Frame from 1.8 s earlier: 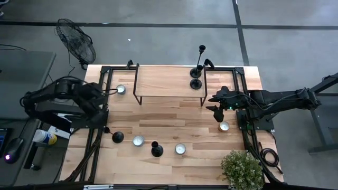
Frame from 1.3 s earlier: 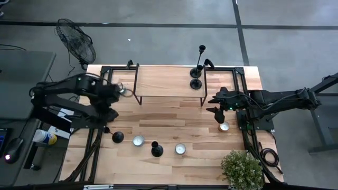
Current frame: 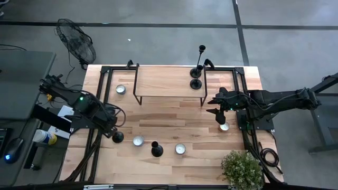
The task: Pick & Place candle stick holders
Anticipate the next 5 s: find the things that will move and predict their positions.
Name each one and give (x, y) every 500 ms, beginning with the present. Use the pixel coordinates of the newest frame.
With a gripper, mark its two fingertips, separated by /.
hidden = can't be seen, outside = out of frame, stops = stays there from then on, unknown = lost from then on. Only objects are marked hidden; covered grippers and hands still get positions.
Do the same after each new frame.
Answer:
black candlestick holder: (114, 135) (114, 135) (114, 135) (113, 134) (112, 133) (113, 131) (119, 129) (127, 126) (139, 119) (153, 108) (164, 94)
robot's left gripper: (104, 127)/(108, 131) (104, 127)/(109, 132) (105, 128)/(108, 131) (106, 130)/(106, 131) (104, 132)/(104, 132) (108, 130)/(108, 130) (109, 128)/(109, 128) (116, 126)/(116, 126) (122, 122)/(122, 122) (142, 103)/(142, 103) (151, 87)/(151, 87)
robot's right gripper: (206, 110)/(207, 104) (206, 111)/(207, 104) (206, 111)/(207, 104) (206, 111)/(207, 104) (206, 111)/(207, 104) (205, 111)/(206, 104) (204, 112)/(204, 105) (198, 114)/(197, 107) (195, 116)/(195, 109) stops

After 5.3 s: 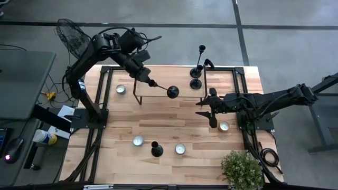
black candlestick holder: (165, 89) (167, 82) (170, 88) (170, 91) stops
robot's left gripper: (151, 83)/(151, 83) (155, 76)/(155, 76) (155, 82)/(155, 82) (156, 88)/(156, 88) stops
robot's right gripper: (195, 113)/(195, 105) (195, 110)/(195, 103) (192, 106)/(193, 98) (173, 102)/(175, 93) (161, 96)/(163, 87) (160, 93)/(161, 88) stops

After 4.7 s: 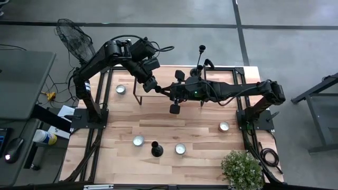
black candlestick holder: (171, 94) (171, 94) (171, 94) (171, 94) (170, 94) (170, 91) (170, 90) (172, 91) (173, 91) (174, 89) (174, 88)
robot's left gripper: (157, 88)/(158, 88) (158, 87)/(158, 88) (158, 87)/(159, 88) (156, 81)/(158, 84) (141, 64)/(143, 68) (135, 61)/(136, 65) (133, 72)/(134, 76) (126, 84)/(127, 88) (119, 84)/(120, 88) (121, 87)/(122, 90) (121, 87)/(122, 90)
robot's right gripper: (160, 92)/(160, 91) (160, 92)/(160, 91) (160, 92)/(160, 91) (161, 92)/(161, 91) (160, 91)/(160, 89) (160, 85)/(160, 84) (162, 85)/(162, 84) (165, 83)/(166, 82) (166, 83)/(166, 82) (168, 81)/(169, 80) (171, 79)/(172, 79)

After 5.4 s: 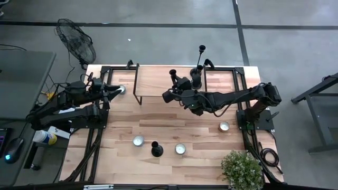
black candlestick holder: (175, 87) (171, 85) (167, 84) (172, 84) (182, 84) (188, 83) (182, 83) (177, 81) (179, 77) (180, 73) (182, 73)
robot's left gripper: (121, 87)/(122, 90) (120, 89)/(122, 92) (122, 94)/(123, 97) stops
robot's right gripper: (172, 76)/(173, 76) (167, 79)/(168, 78) (164, 73)/(165, 73) (172, 77)/(173, 76) (180, 76)/(181, 75) (186, 74)/(187, 73) (179, 74)/(180, 73) (175, 70)/(176, 70) (177, 64)/(178, 64) (178, 62)/(179, 62) (182, 62)/(183, 63)

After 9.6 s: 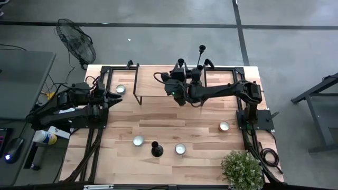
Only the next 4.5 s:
robot's right gripper: (178, 63)/(184, 63) (174, 69)/(182, 67) (173, 74)/(179, 70) (159, 83)/(164, 76) (169, 106)/(169, 97) (186, 106)/(188, 98) (194, 108)/(196, 100) (201, 106)/(203, 98) (203, 104)/(205, 97) (203, 101)/(206, 94)

